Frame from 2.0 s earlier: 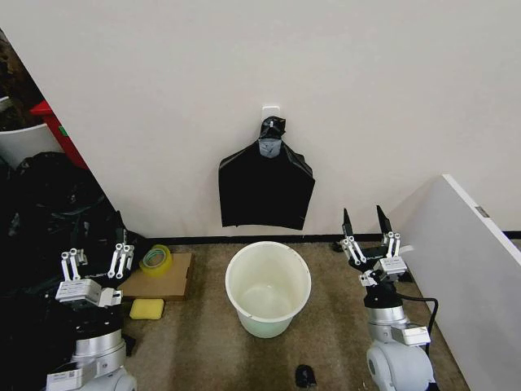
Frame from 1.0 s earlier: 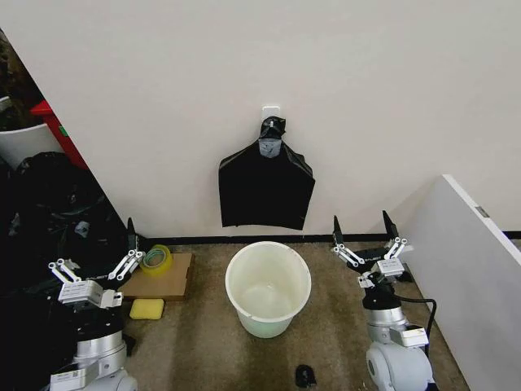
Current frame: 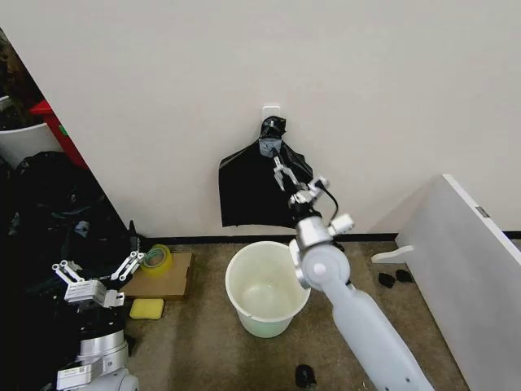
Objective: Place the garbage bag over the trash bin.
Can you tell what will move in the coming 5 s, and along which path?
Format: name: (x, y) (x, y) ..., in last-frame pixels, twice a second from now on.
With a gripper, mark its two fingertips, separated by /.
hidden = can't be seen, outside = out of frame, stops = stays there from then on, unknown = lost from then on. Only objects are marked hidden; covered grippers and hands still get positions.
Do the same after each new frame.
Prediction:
black garbage bag: (265, 182) (265, 182) (265, 184) (267, 184) (268, 183) (268, 185) (264, 196) (265, 200) (270, 194) (269, 184) (269, 184)
robot's right gripper: (292, 167)/(277, 155) (272, 156)/(262, 135) (270, 151)/(263, 138) (269, 143)/(268, 140) (267, 163)/(267, 163) (263, 228)/(263, 228) (254, 267)/(254, 267) (257, 279)/(256, 279) (268, 264)/(259, 278) (297, 221)/(270, 238) (289, 197)/(269, 217)

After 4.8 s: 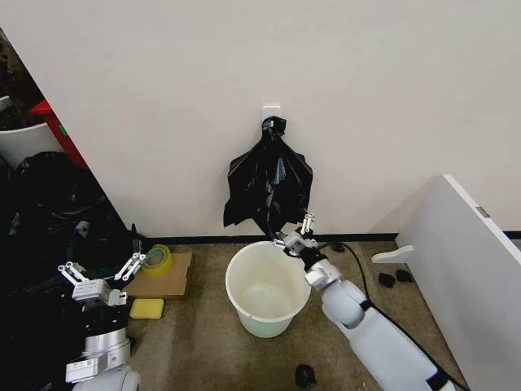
black garbage bag: (269, 184) (269, 184) (271, 184) (271, 184) (269, 184) (271, 185) (269, 187) (267, 188) (265, 190) (257, 199) (249, 208)
robot's left gripper: (78, 234)/(131, 228) (81, 235)/(134, 230) (83, 236)/(136, 231) (82, 233)/(134, 228) (115, 195)/(158, 200) (186, 187)/(212, 210) (210, 184)/(231, 199) (230, 192)/(239, 198) (221, 199)/(221, 199) (199, 202)/(199, 202) (174, 207)/(174, 207)
robot's right gripper: (293, 206)/(269, 225) (290, 196)/(273, 214) (297, 201)/(289, 208) (300, 213)/(299, 213) (278, 195)/(278, 195) (267, 200)/(267, 200) (264, 202)/(264, 202) (264, 204)/(264, 204) (275, 206)/(275, 206) (284, 240)/(283, 240) (280, 253)/(280, 253)

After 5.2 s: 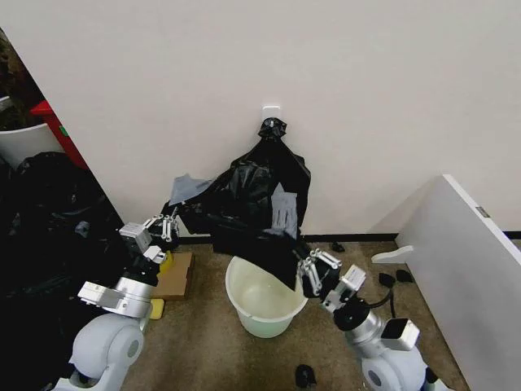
black garbage bag: (248, 213) (259, 248) (262, 256) (263, 265) (265, 274) (265, 281) (264, 288) (256, 294) stops
robot's left gripper: (173, 199)/(173, 199) (210, 212)/(210, 212) (217, 218)/(217, 218) (236, 247)/(236, 247) (232, 266)/(232, 266) (225, 285)/(225, 285) (215, 288)/(215, 288) (209, 306)/(210, 306) (210, 304)/(210, 304) (207, 309)/(208, 309) (213, 283)/(213, 283)
robot's right gripper: (284, 241)/(283, 242) (293, 234)/(293, 234) (295, 229)/(295, 229) (297, 239)/(297, 239) (296, 268)/(296, 269) (297, 295)/(297, 295) (302, 313)/(302, 313) (308, 328)/(308, 328) (314, 315)/(314, 315) (315, 315)/(315, 315) (312, 311)/(312, 311)

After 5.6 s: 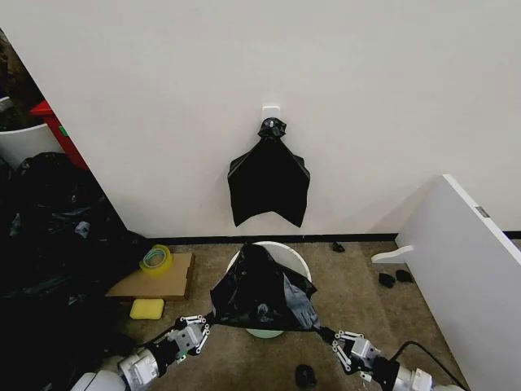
black garbage bag: (262, 295) (261, 298) (262, 299) (264, 300) (265, 301) (265, 301) (267, 299) (269, 296) (270, 299) (271, 301) (271, 304)
robot's left gripper: (220, 311)/(220, 311) (216, 314)/(216, 315) (214, 314)/(214, 314) (224, 315)/(224, 315) (224, 316)/(224, 316) (224, 316)/(224, 316) (224, 316)/(224, 316) (223, 317)/(223, 317) (225, 320)/(226, 320) (223, 318)/(223, 318) (214, 310)/(220, 314)
robot's right gripper: (313, 328)/(313, 328) (322, 324)/(322, 324) (324, 311)/(324, 311) (330, 316)/(329, 318) (321, 308)/(313, 329) (316, 316)/(311, 334) (312, 314)/(310, 317) (323, 300)/(323, 300) (325, 313)/(325, 313) (331, 295)/(331, 295) (330, 300)/(329, 301)

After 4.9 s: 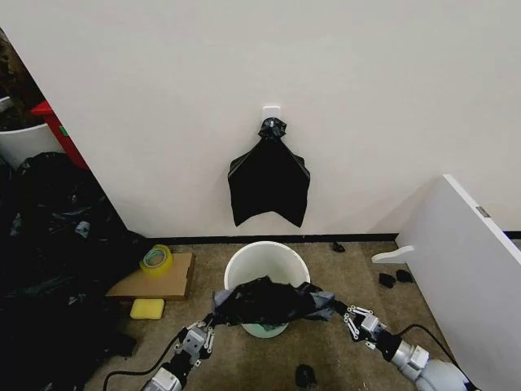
black garbage bag: (271, 303) (270, 305) (269, 308) (269, 310) (269, 310) (263, 307) (249, 297) (251, 294) stops
pale green trash bin: (267, 288) (267, 288) (267, 288) (267, 288) (267, 288) (266, 285) (265, 278) (281, 286) (282, 291) stops
robot's left gripper: (216, 310)/(218, 312) (184, 301)/(204, 312) (180, 285)/(211, 304) (171, 265)/(207, 274) (148, 269)/(187, 269) (137, 267)/(176, 265) (135, 269)/(174, 266) (137, 269)/(177, 265) (136, 268)/(177, 264) (136, 273)/(176, 269) (137, 274)/(176, 270)
robot's right gripper: (328, 298)/(328, 299) (335, 313)/(329, 328) (348, 300)/(342, 340) (318, 239)/(297, 255) (286, 235)/(267, 251) (274, 246)/(265, 254) (280, 250)/(279, 251) (315, 276)/(314, 276) (321, 281)/(314, 278) (294, 262)/(271, 256) (276, 269)/(257, 265)

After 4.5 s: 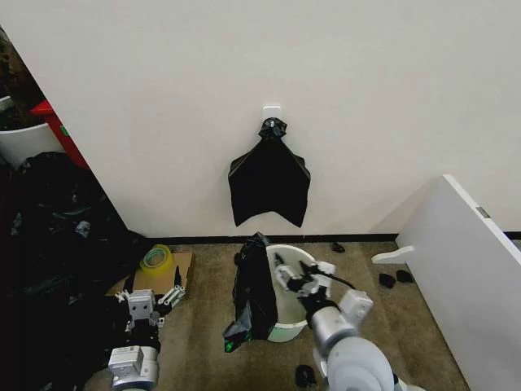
robot's left gripper: (136, 273)/(176, 269) (137, 274)/(176, 270) (136, 273)/(176, 270) (138, 274)/(177, 271) (137, 274)/(176, 270) (138, 274)/(177, 271) (164, 273)/(198, 272) (205, 257)/(233, 262) (230, 269)/(256, 274) (236, 275)/(258, 280) (241, 276)/(250, 278)
robot's right gripper: (294, 262)/(271, 256) (276, 269)/(257, 265) (276, 262)/(257, 259) (274, 270)/(243, 267) (263, 272)/(246, 272) (267, 270)/(266, 270) (280, 266)/(280, 266) (273, 272)/(273, 272) (278, 269)/(278, 269) (273, 277)/(272, 277) (269, 275)/(269, 275)

